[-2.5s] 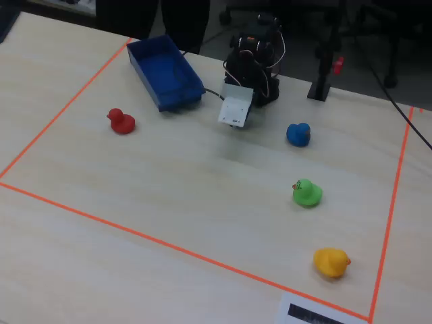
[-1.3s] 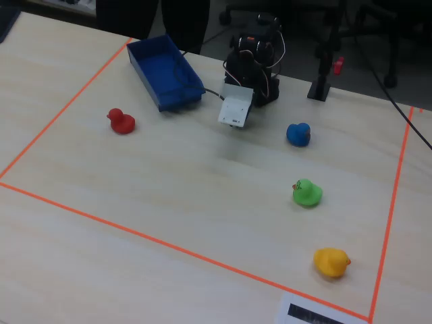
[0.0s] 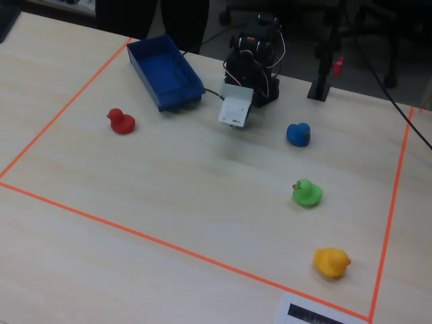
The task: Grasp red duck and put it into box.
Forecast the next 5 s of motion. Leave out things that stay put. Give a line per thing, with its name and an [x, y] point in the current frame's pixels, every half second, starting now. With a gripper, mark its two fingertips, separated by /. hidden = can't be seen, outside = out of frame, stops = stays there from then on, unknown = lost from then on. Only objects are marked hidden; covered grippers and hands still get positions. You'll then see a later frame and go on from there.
gripper: [234, 128]/[234, 128] [234, 128]/[234, 128] [234, 129]/[235, 129] [229, 134]/[229, 135] [170, 109]/[174, 111] [74, 78]/[75, 84] [91, 96]/[91, 105] [103, 104]/[104, 116] [111, 112]/[114, 124] [114, 116]/[117, 127] [109, 117]/[112, 128]

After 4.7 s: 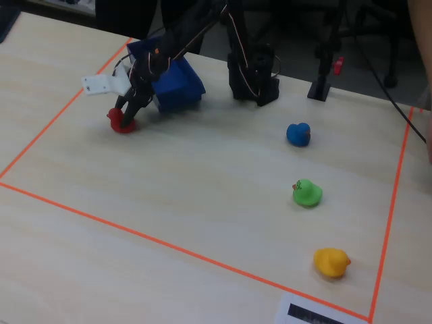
red rubber duck: [121, 122] [120, 118] [115, 104] [130, 57] [155, 42] [168, 50] [167, 62] [163, 72] [159, 77] stops
gripper: [114, 116]/[117, 127] [107, 117]/[108, 121] [103, 105]/[103, 108] [113, 52]/[113, 54] [147, 36]/[146, 38] [162, 49]/[161, 52] [158, 51]/[157, 55] [157, 49]/[156, 55] [154, 68]/[154, 69] [220, 119]/[220, 119] [232, 128]/[232, 128]

